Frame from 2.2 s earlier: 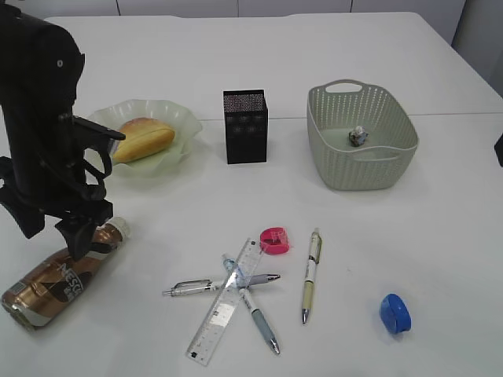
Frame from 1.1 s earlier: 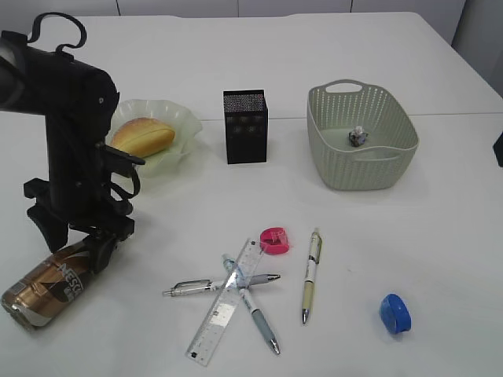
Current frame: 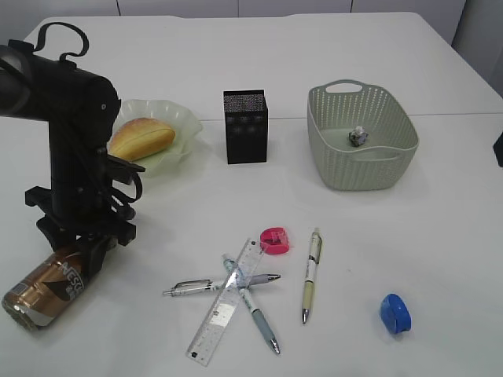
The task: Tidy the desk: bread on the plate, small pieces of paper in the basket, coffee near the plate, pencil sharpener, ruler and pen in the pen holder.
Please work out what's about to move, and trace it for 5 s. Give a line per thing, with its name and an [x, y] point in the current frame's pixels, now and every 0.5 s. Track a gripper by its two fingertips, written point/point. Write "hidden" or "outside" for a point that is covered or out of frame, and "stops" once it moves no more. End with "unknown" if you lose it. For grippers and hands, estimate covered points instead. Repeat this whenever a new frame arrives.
brown Nescafe coffee bottle: [64, 275] [54, 278] [46, 245] [51, 179] [65, 139] [74, 147] [81, 163] [85, 171] [87, 178] [88, 182] [91, 186]
robot's left gripper: [68, 260]/[89, 270] [71, 259]/[93, 267] [50, 227]/[75, 234] [56, 162]/[80, 170] [58, 120]/[82, 125] [63, 129]/[86, 130] [74, 154]/[97, 154] [80, 164]/[102, 165] [80, 168]/[102, 168] [81, 173]/[104, 174] [78, 173]/[113, 175]

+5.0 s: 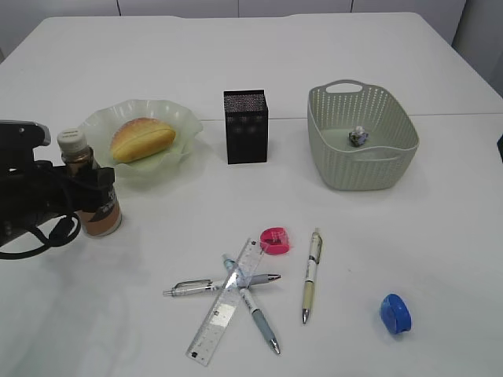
robot's left gripper: [78, 173]/[113, 175] [73, 160]/[109, 161] [64, 141]/[101, 144] [44, 135]/[84, 140] outside/[25, 173] outside outside stops
robot's right gripper: outside outside outside outside outside [500, 154]/outside [499, 152]/outside [475, 206]/outside [435, 247]/[492, 244] [404, 281]/[454, 274] [390, 305]/[434, 294]

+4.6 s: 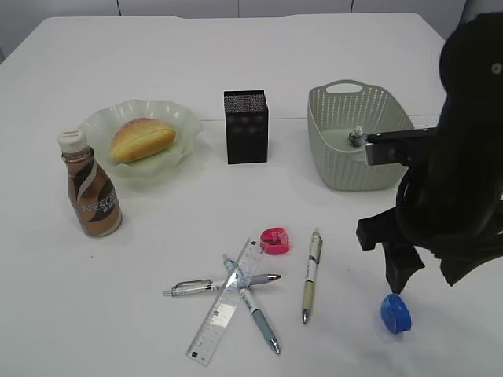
robot's right gripper: [397, 283]/[445, 276] [388, 304]/[431, 293] [376, 297]/[418, 286] [374, 308]/[413, 297] [377, 322]/[417, 311] [374, 327]/[413, 315] [374, 327]/[413, 315] [374, 328]/[413, 317] [373, 327]/[412, 316] [375, 325]/[408, 316] [384, 322]/[399, 318]

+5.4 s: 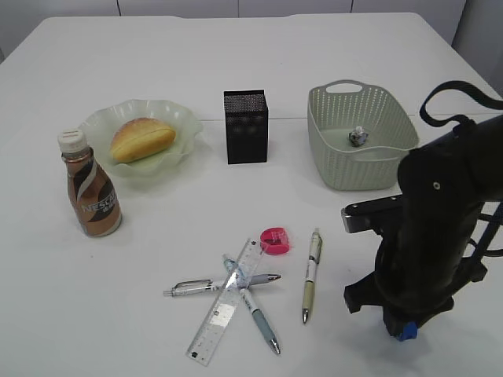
blue pencil sharpener: [403, 322] [377, 267] [351, 211] [318, 131] [283, 66] [256, 42] [242, 52] [241, 66] [243, 77] hidden hidden
robot's right gripper: [393, 329]/[409, 325] [380, 303]/[397, 300] [341, 219]/[355, 215] [311, 144]/[325, 140] [273, 57]/[287, 55] [246, 29]/[259, 27] [237, 60]/[249, 57] [237, 65]/[249, 62] [240, 86]/[251, 82] [240, 86]/[251, 82] [232, 79]/[252, 72]

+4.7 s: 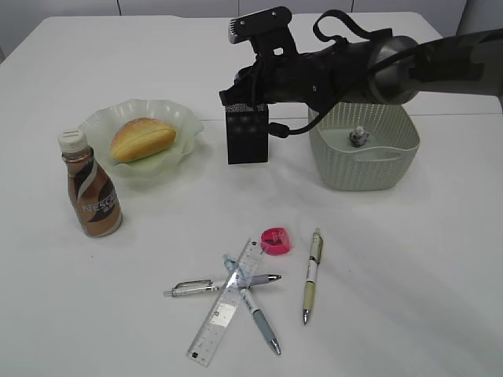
robot's right gripper: [239, 86]/[251, 82] [232, 79]/[252, 71] [234, 75]/[255, 68] [267, 32]/[293, 28] [287, 132]/[316, 132] [275, 191]/[303, 193] [263, 203]/[299, 206] [256, 222]/[292, 224] [260, 227]/[296, 228] [259, 228]/[295, 229] [257, 232]/[292, 233]

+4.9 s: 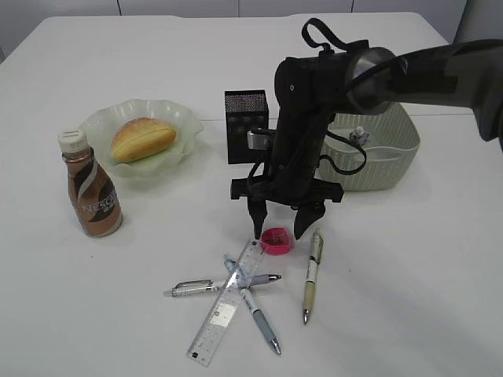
pink pencil sharpener: [275, 240] [275, 240] [275, 240] [276, 240] [277, 237] [271, 216] [265, 195] [260, 170] [258, 137] [260, 110] [255, 88]
robot's right gripper: [258, 233]/[294, 234] [257, 238]/[292, 238] [258, 239]/[293, 240] [260, 245]/[295, 245] [263, 245]/[293, 245] [267, 241]/[293, 241] [253, 199]/[277, 198] [246, 179]/[270, 178] [246, 138]/[270, 136] [241, 109]/[265, 107] [238, 75]/[260, 71]

